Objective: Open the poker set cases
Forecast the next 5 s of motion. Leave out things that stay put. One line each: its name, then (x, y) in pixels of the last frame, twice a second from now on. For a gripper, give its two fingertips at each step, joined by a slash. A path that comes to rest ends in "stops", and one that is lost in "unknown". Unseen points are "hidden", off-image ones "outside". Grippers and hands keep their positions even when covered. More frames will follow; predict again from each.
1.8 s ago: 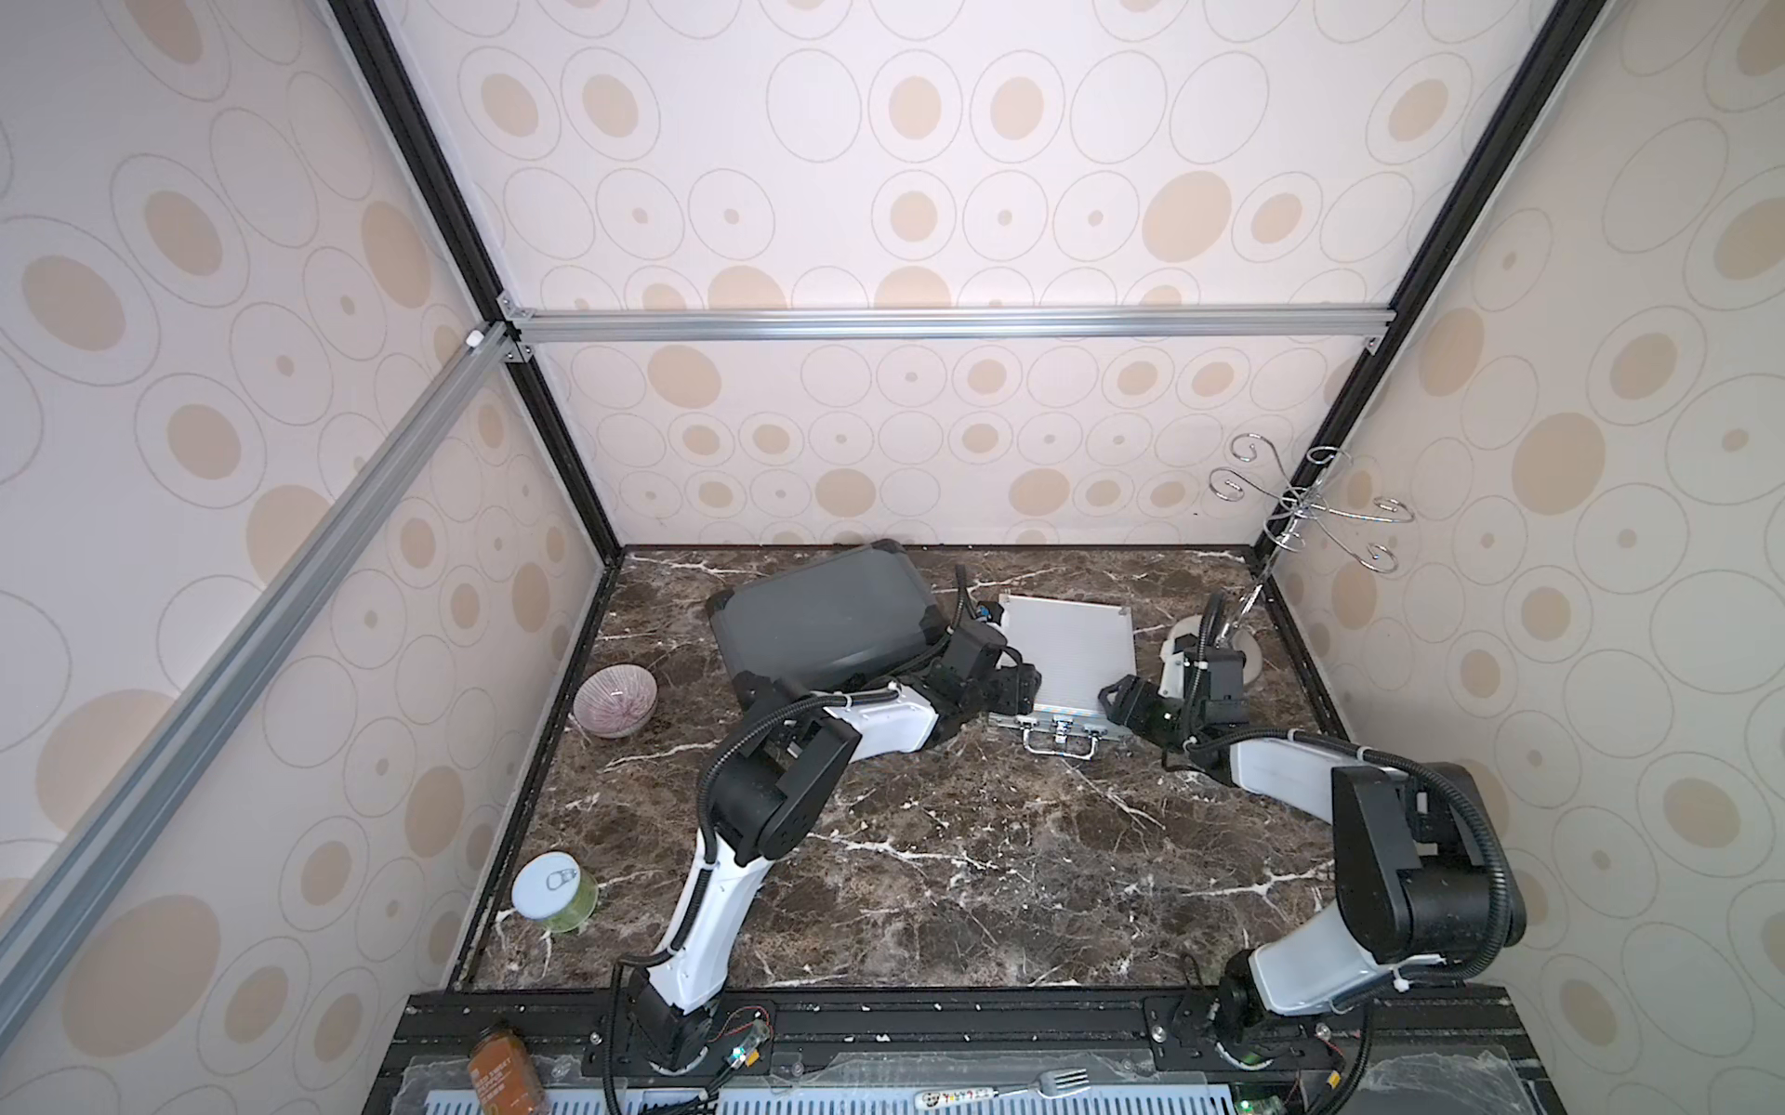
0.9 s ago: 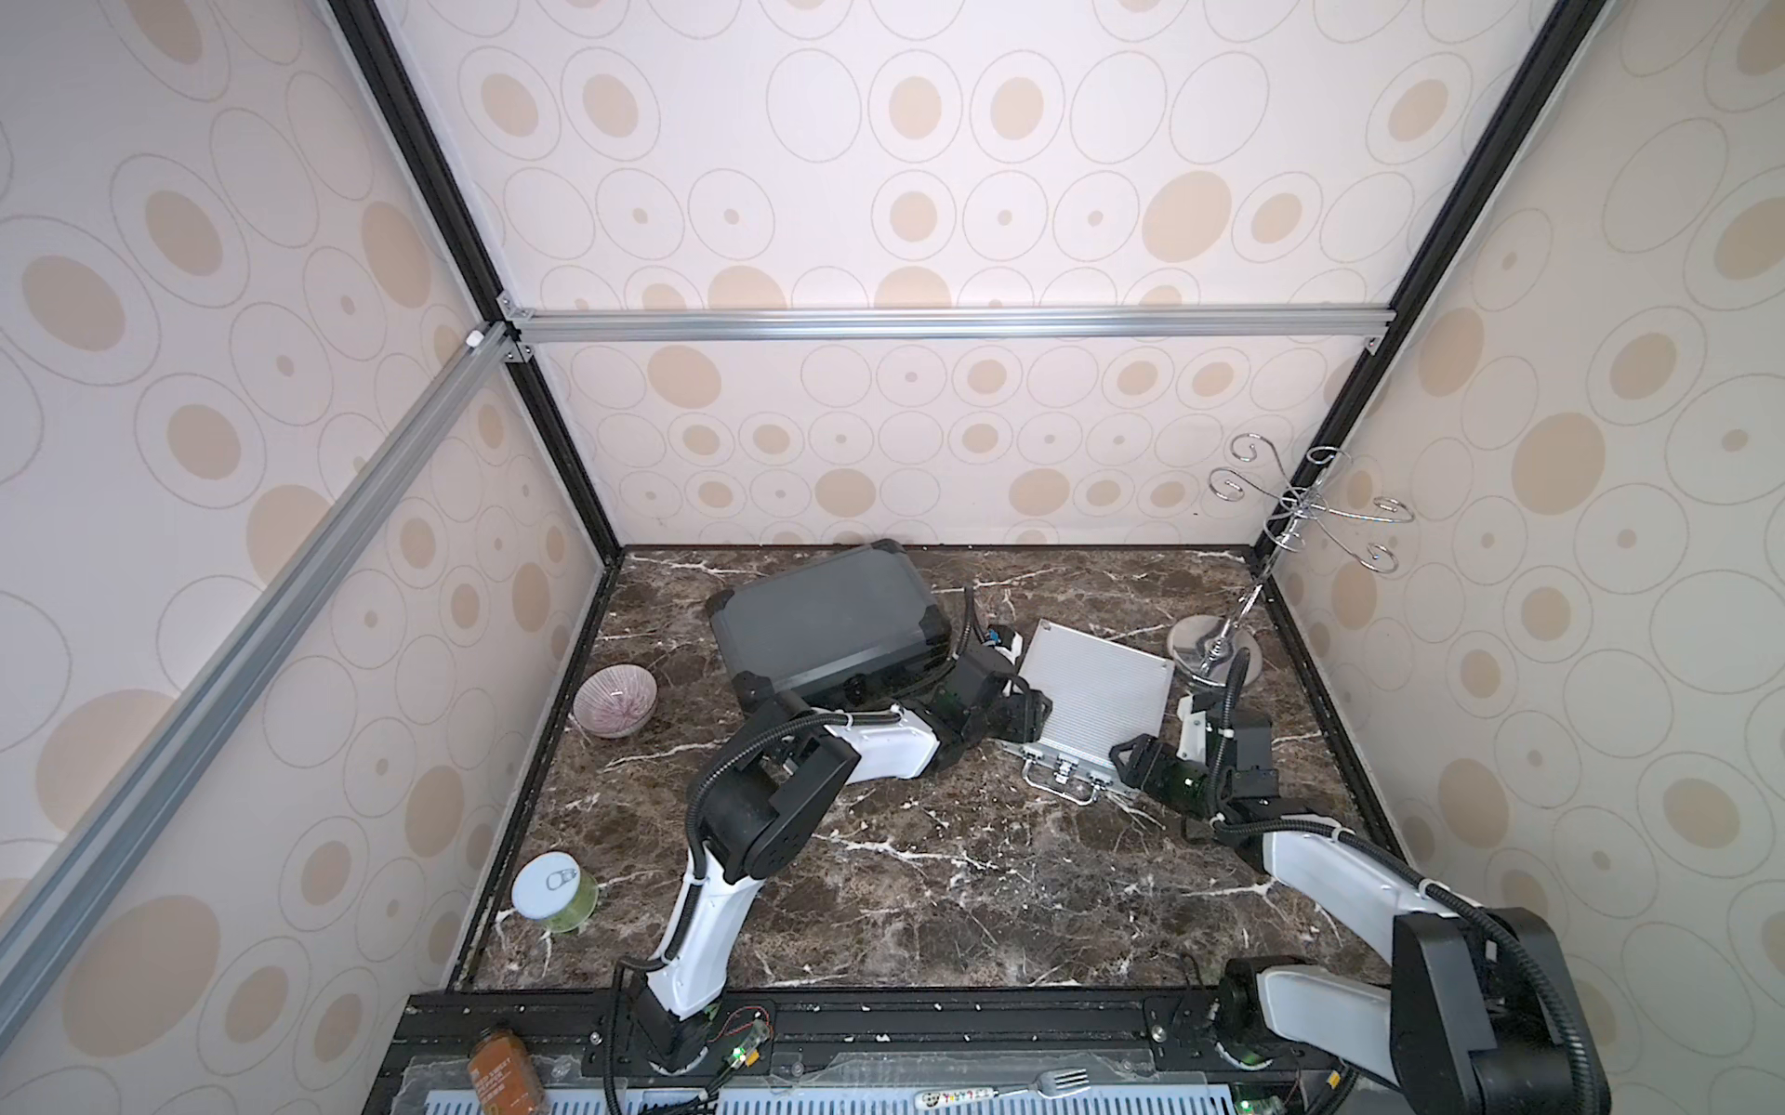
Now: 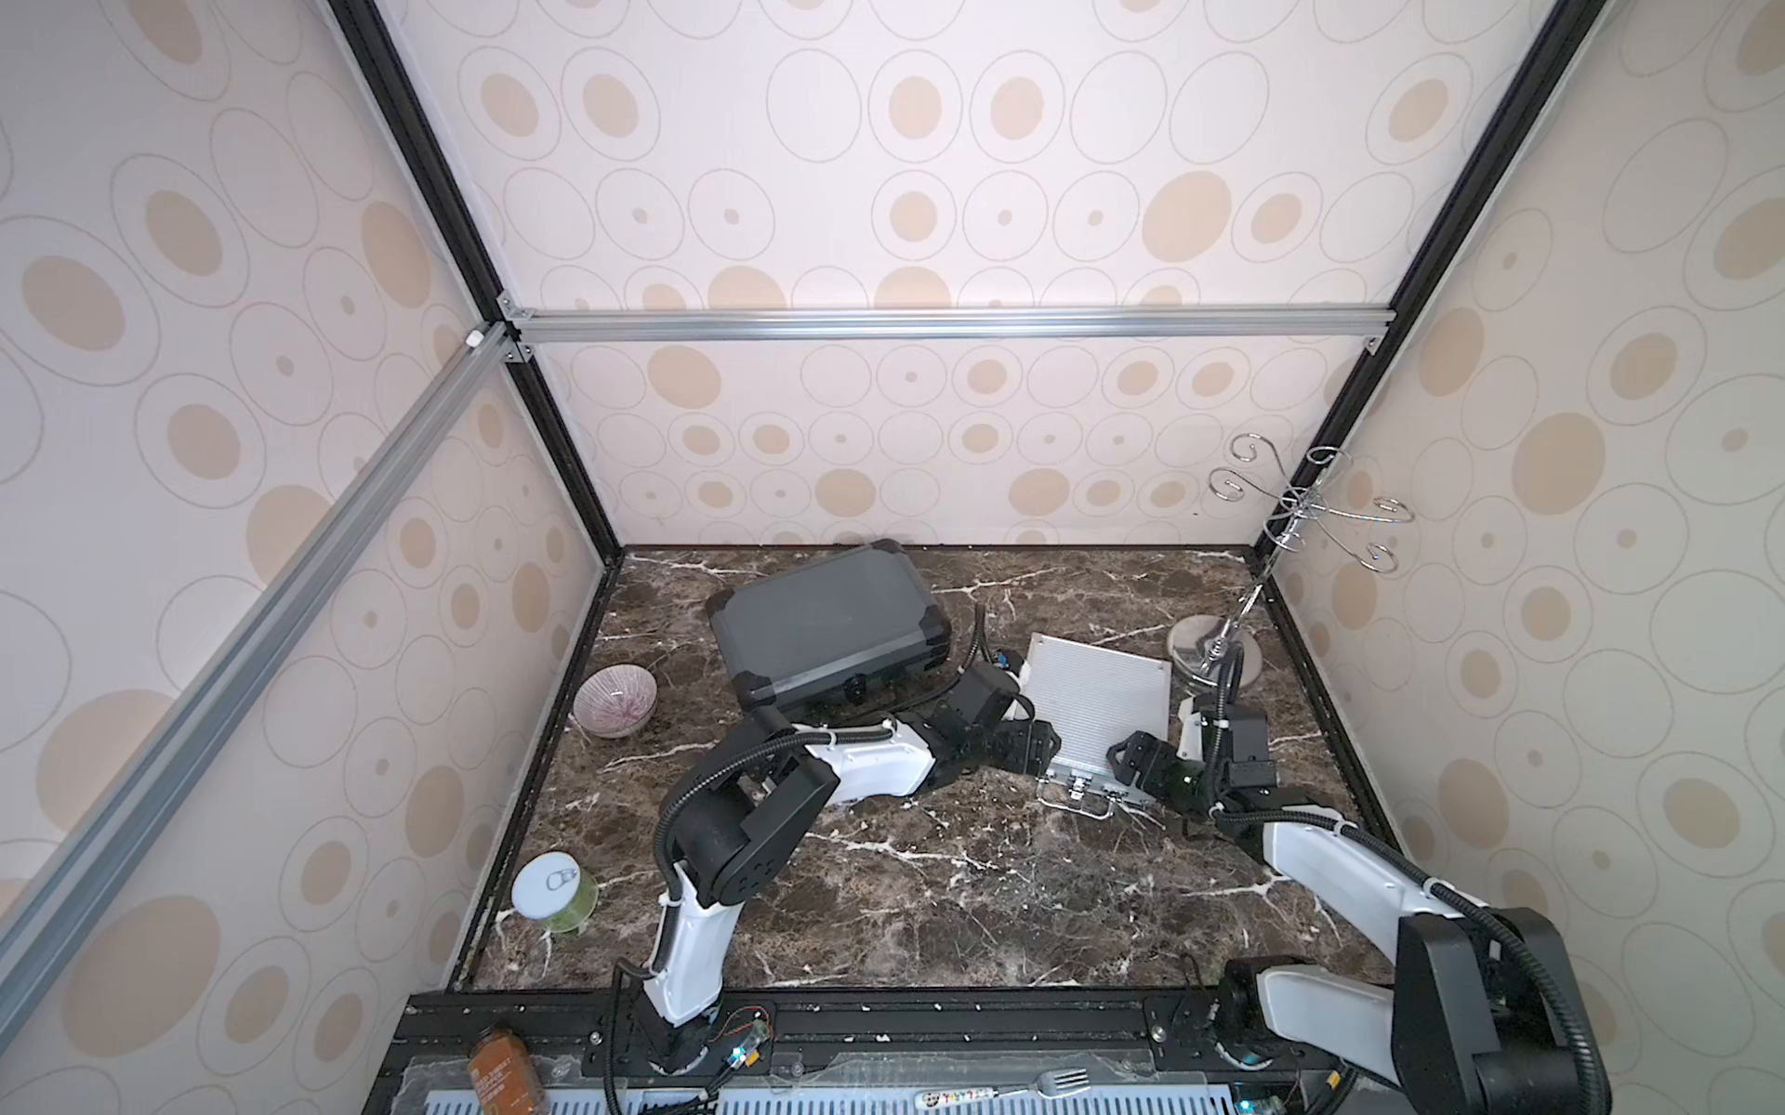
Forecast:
right gripper: (1107, 753)/(1116, 772) (1107, 761)/(1116, 778) (1107, 766)/(1115, 783) (1105, 765)/(1114, 781) (1107, 758)/(1116, 774) (1107, 755)/(1116, 771) (1107, 753)/(1116, 770) (1107, 745)/(1116, 762) (1112, 730)/(1123, 746) (1110, 723)/(1122, 739) (1116, 699)/(1127, 716)

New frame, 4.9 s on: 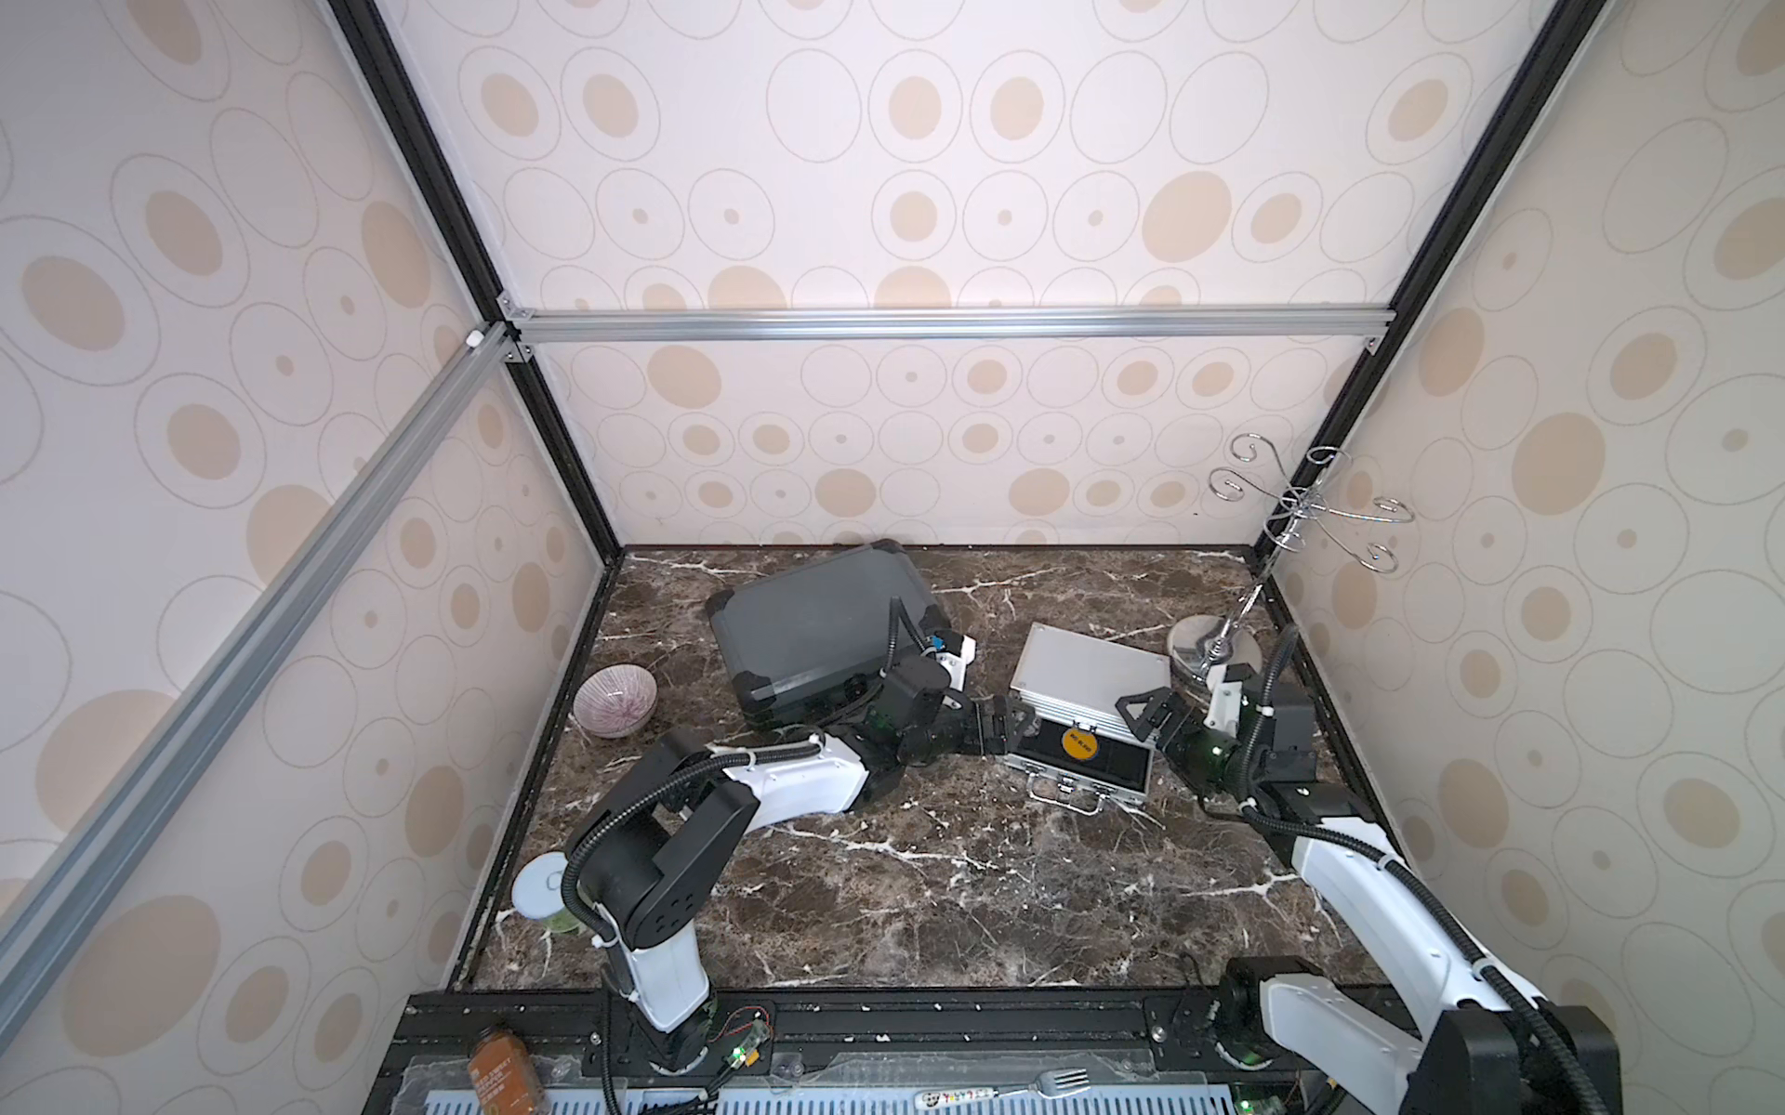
small silver poker case: (1088, 711) (1084, 709) (1078, 704) (1072, 696) (1073, 680) (1074, 666) (1076, 655) (1081, 646) (1091, 644) (1104, 644) (1107, 644)
left gripper: (1040, 714)/(1032, 730) (1019, 723)/(1011, 747) (1008, 724)/(999, 752) (1007, 718)/(999, 748) (1007, 716)/(999, 747) (1007, 716)/(999, 747) (1007, 716)/(999, 747) (1011, 716)/(1005, 747) (1026, 719)/(1024, 752) (1045, 724)/(1047, 758) (1049, 725)/(1052, 758)
right gripper: (1116, 702)/(1127, 719) (1116, 680)/(1127, 696) (1114, 660)/(1125, 676) (1111, 637)/(1122, 653) (1108, 599)/(1117, 618) (1093, 568)/(1101, 587) (1084, 542)/(1092, 561) (1080, 527)/(1088, 547) (1084, 523)/(1090, 542) stops

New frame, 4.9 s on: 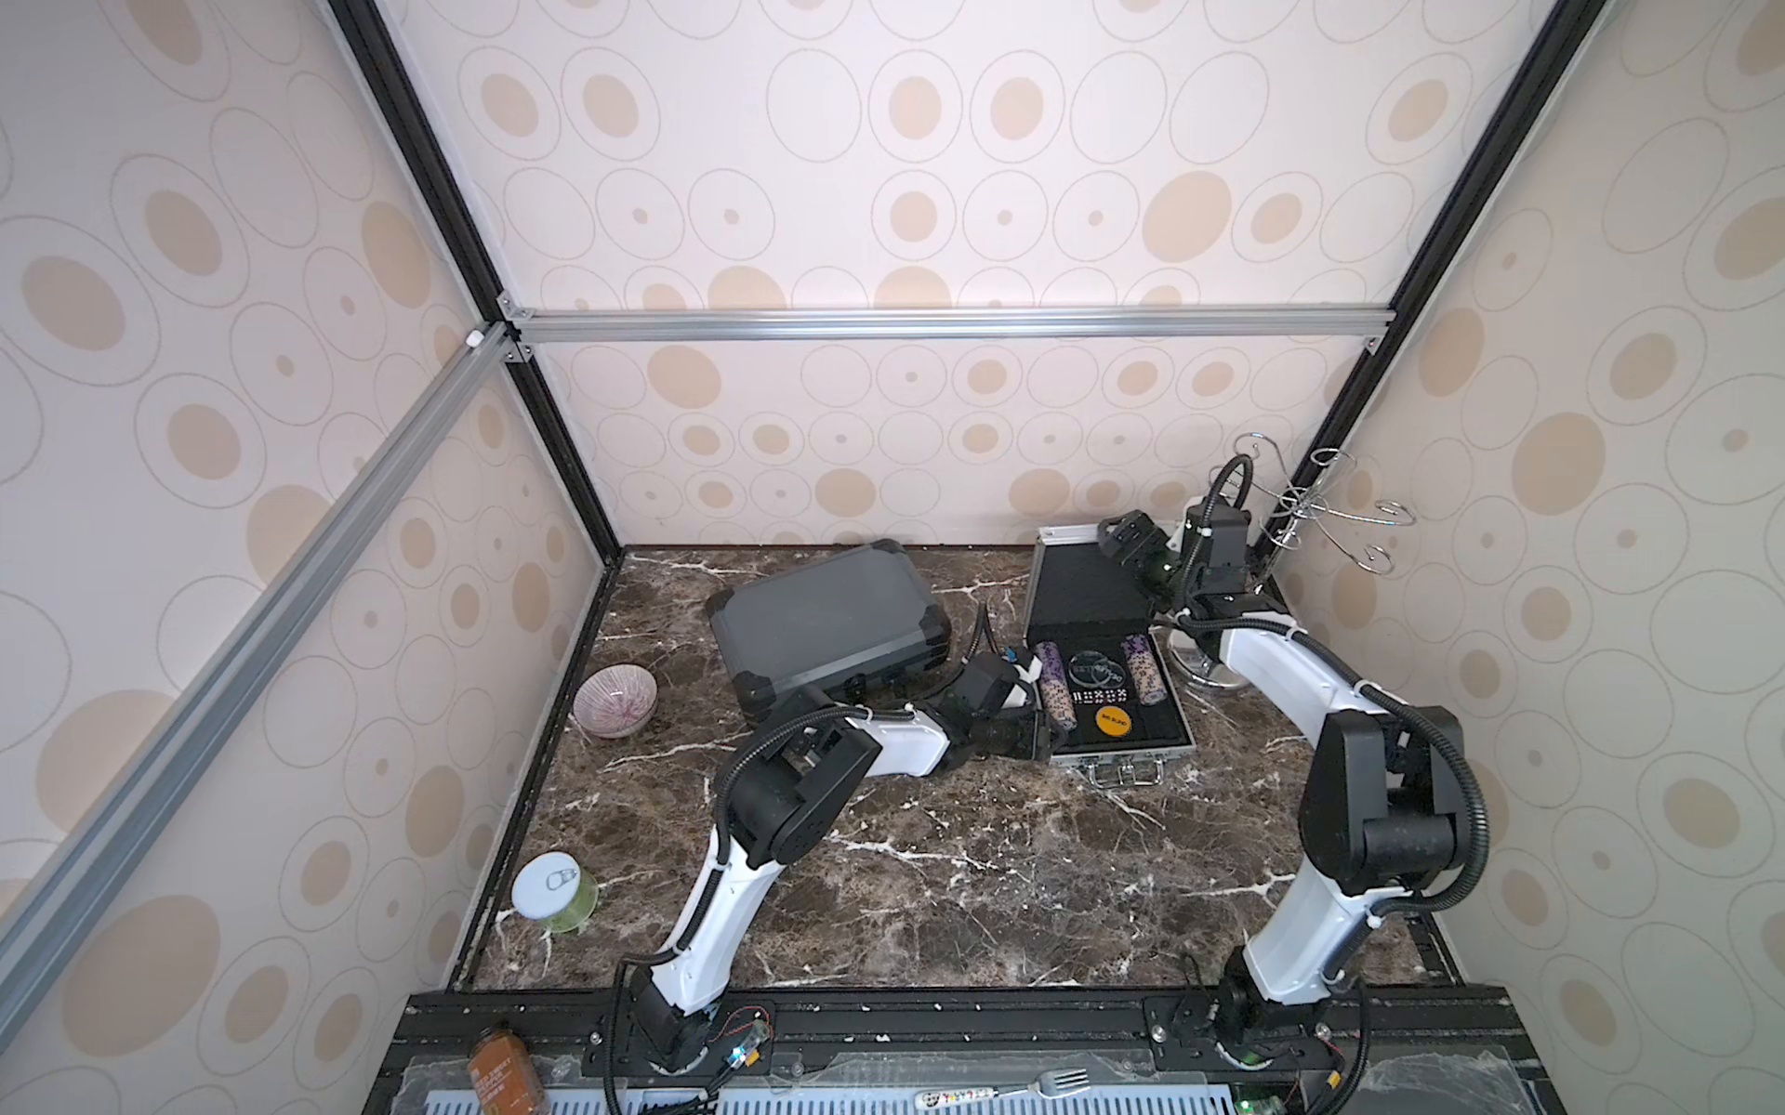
left gripper: (1049, 725)/(1052, 758) (1049, 725)/(1052, 758) (1048, 725)/(1051, 758) (1044, 724)/(1045, 756) (1040, 719)/(1040, 750) (1040, 710)/(1040, 740) (1037, 704)/(1037, 734) (1015, 697)/(1015, 728) (961, 687)/(961, 716) (891, 685)/(889, 709) (840, 696)/(841, 720)
right gripper: (1096, 524)/(1099, 544) (1096, 521)/(1099, 540) (1097, 516)/(1101, 536) (1100, 515)/(1106, 535) (1096, 527)/(1103, 546) (1090, 544)/(1097, 563) (1074, 578)/(1081, 597) (1039, 610)/(1046, 631) (997, 637)/(999, 661) (954, 646)/(954, 671) (925, 649)/(925, 674)

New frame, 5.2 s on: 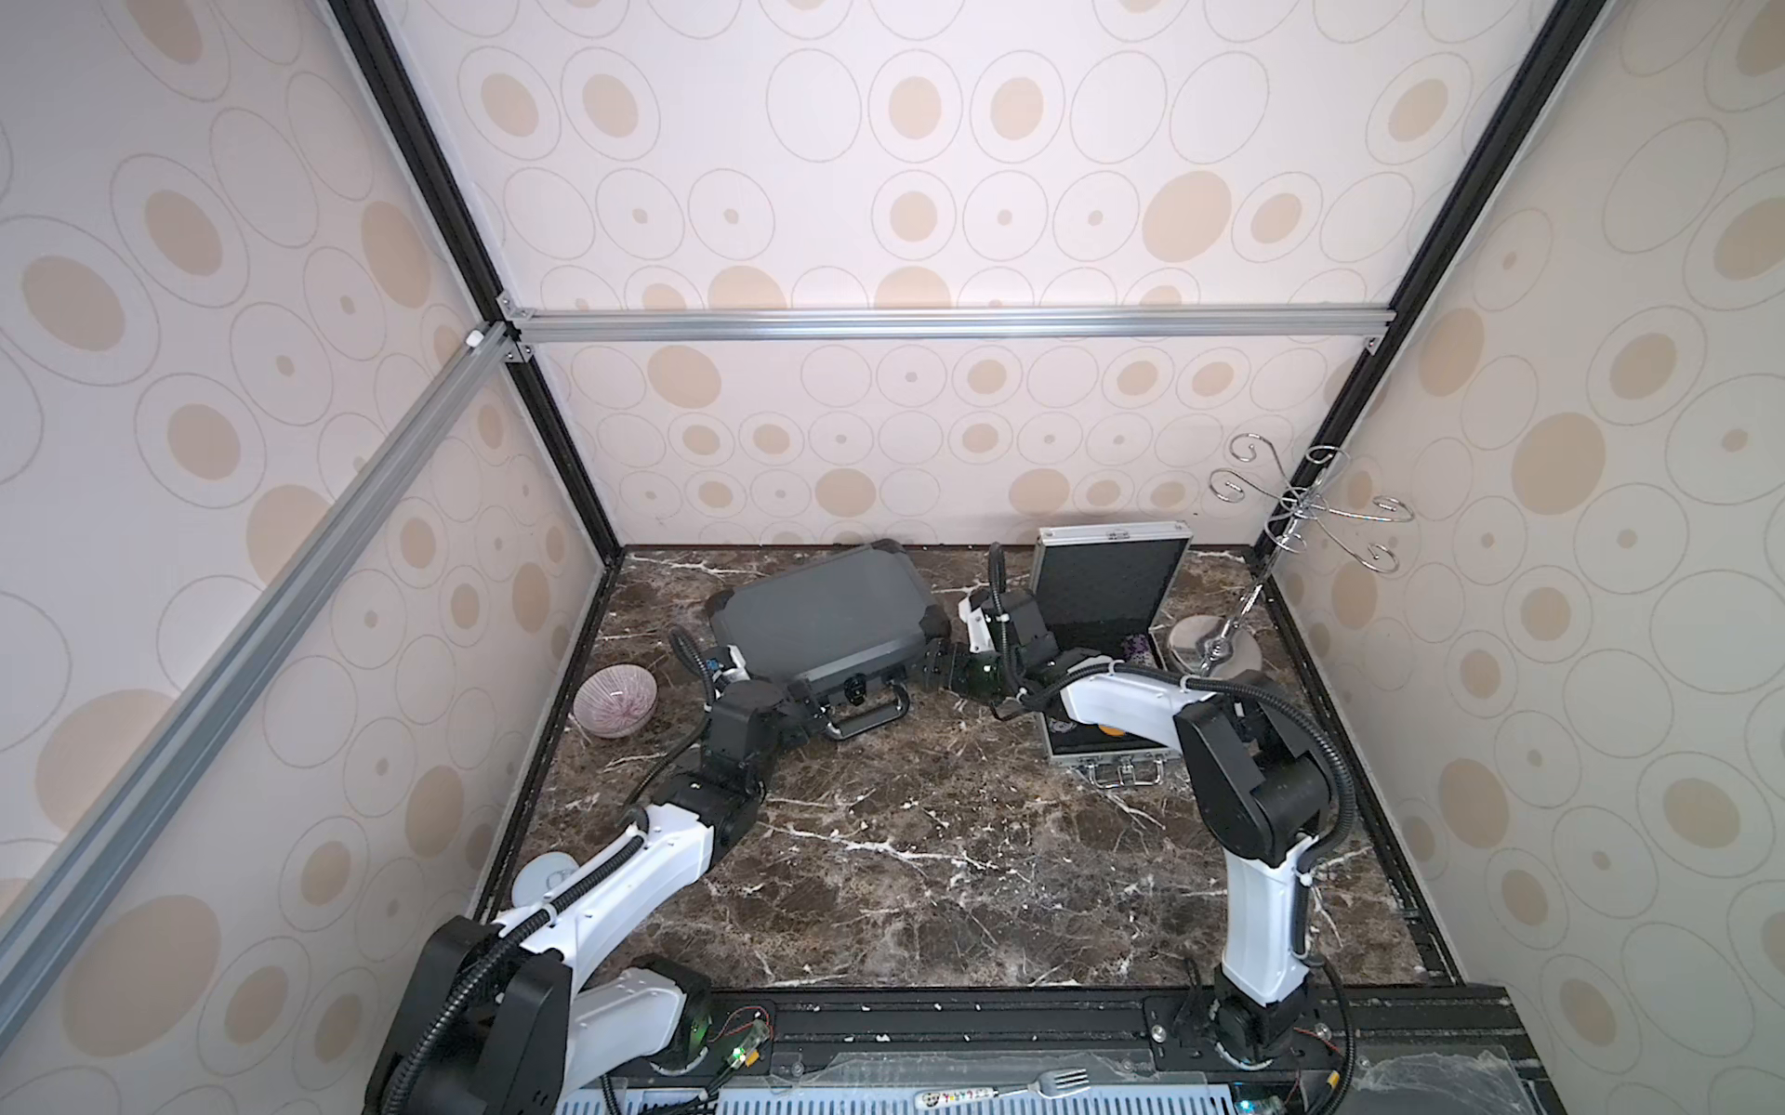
right gripper: (918, 652)/(918, 677) (909, 668)/(912, 691) (903, 676)/(908, 699) (902, 675)/(907, 698) (906, 680)/(912, 702) (912, 691)/(917, 710) stops

